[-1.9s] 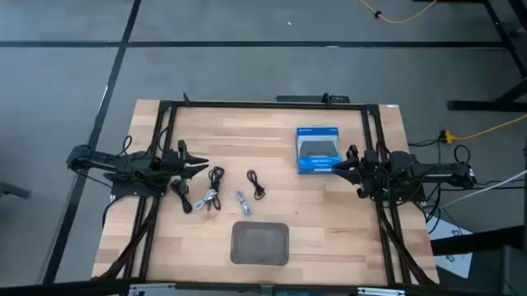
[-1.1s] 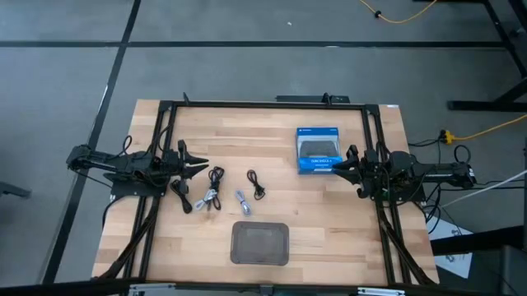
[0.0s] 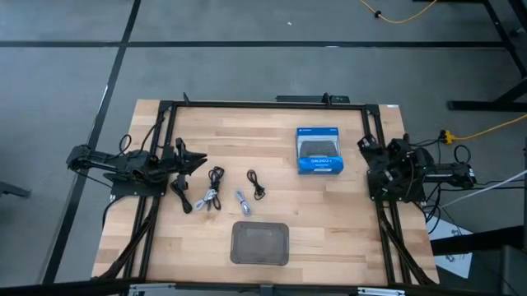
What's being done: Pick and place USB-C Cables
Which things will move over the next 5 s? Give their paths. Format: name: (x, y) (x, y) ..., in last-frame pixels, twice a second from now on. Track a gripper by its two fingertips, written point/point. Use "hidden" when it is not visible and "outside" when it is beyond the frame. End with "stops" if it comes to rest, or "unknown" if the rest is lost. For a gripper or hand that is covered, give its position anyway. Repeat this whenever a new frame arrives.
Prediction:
thick black bundled cable: (181, 197) (181, 197) (181, 197) (181, 197) hidden hidden hidden hidden hidden (266, 250) (266, 250)
robot's left gripper: (207, 156)/(208, 159) (201, 147)/(201, 150) (191, 166)/(192, 169) (179, 188)/(178, 192) (182, 192)/(180, 196) (188, 197)/(183, 205) (183, 199)/(183, 201) (241, 204)/(241, 207) (263, 244)/(262, 247) (253, 233)/(253, 241) (222, 191)/(223, 199)
robot's right gripper: (363, 153)/(360, 148) (376, 134)/(374, 129) (370, 135)/(369, 131) (361, 139)/(360, 134) (354, 142)/(354, 137) (355, 142)/(354, 137) (354, 146)/(353, 141) (354, 146)/(353, 141) (354, 146)/(353, 141) (355, 156)/(353, 151) (352, 158)/(349, 153)

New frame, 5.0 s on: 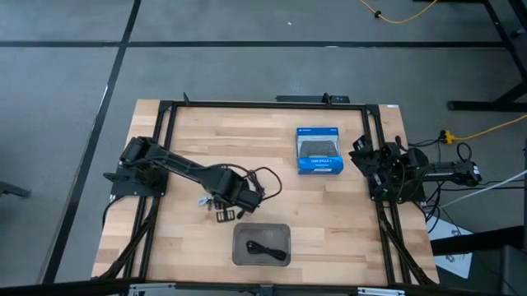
white bundled cable: (209, 198) hidden hidden hidden (247, 214) (252, 228) (257, 243) stops
robot's left gripper: (222, 191)/(223, 199) (206, 190)/(208, 198) (206, 193)/(209, 199) (208, 194)/(209, 195) (251, 217)/(251, 219) (258, 240)/(257, 244) (251, 220)/(251, 226) (252, 167)/(251, 173) (254, 180)/(250, 184) (259, 178)/(255, 182) (263, 187)/(259, 190)
robot's right gripper: (352, 158)/(349, 153) (350, 164)/(347, 159) (350, 164)/(347, 159) (350, 164)/(347, 159) (350, 164)/(347, 159) (350, 164)/(347, 159) (350, 164)/(347, 159) (348, 165)/(346, 160) (346, 166)/(344, 161) stops

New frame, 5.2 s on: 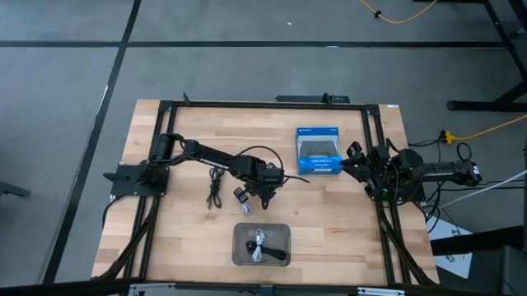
lavender bundled cable: (244, 203) (244, 203) (244, 203) hidden hidden hidden (244, 203) (244, 203) hidden hidden (264, 220)
robot's left gripper: (262, 187)/(258, 190) (267, 187)/(267, 187) (267, 190)/(267, 190) (267, 238)/(267, 239) (260, 224)/(258, 228) (238, 185)/(236, 189) (238, 180)/(237, 184) (238, 189)/(234, 194) (243, 198)/(238, 203) (244, 195)/(243, 196) (263, 221)/(263, 221)

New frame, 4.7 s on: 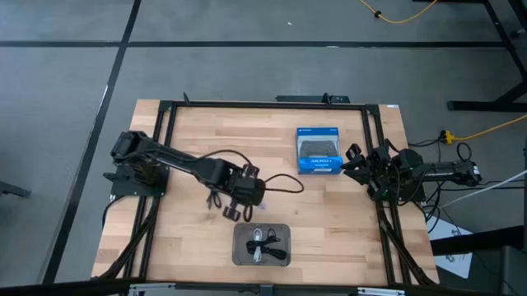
lavender bundled cable: (254, 203) (271, 231) (271, 244) stops
long black bundled cable: (215, 187) (215, 187) (215, 187) (215, 187) (215, 187) (215, 187) (221, 186) (238, 186) (252, 202) (260, 227) (263, 241)
robot's left gripper: (251, 197)/(251, 197) (263, 229)/(263, 229) (261, 239)/(261, 243) (226, 189)/(227, 194) (194, 159)/(197, 163) (214, 176)/(216, 180) (219, 181)/(221, 185) (236, 178)/(236, 179) (260, 211)/(260, 211) (260, 232)/(260, 232) (264, 241)/(264, 241)
robot's right gripper: (344, 172)/(341, 167) (344, 171)/(341, 167) (345, 174)/(341, 170) (345, 175)/(341, 171) (343, 174)/(340, 170) (345, 173)/(342, 168) (344, 173)/(341, 168) (343, 174)/(340, 169) (341, 171)/(338, 166) (334, 176)/(332, 172) (334, 176)/(332, 172)

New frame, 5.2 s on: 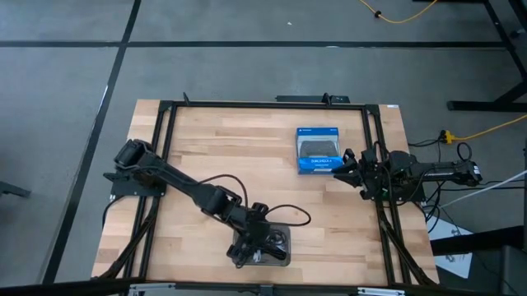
robot's left gripper: (262, 244)/(262, 244) (267, 242)/(266, 244) (266, 241)/(264, 245) (265, 247)/(264, 251) (268, 245)/(267, 248) (245, 230)/(243, 233) (243, 228)/(243, 228) (271, 268)/(270, 268) (259, 263)/(259, 263) (261, 251)/(261, 251) (234, 195)/(234, 195)

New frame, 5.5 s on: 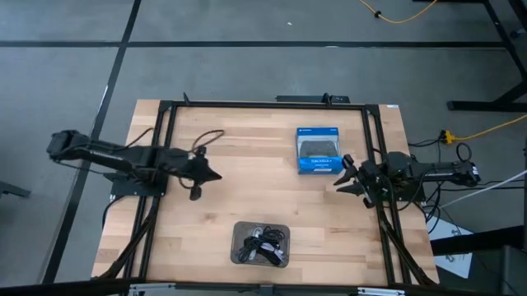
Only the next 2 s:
robot's left gripper: (222, 179)/(222, 179) (214, 174)/(214, 174) stops

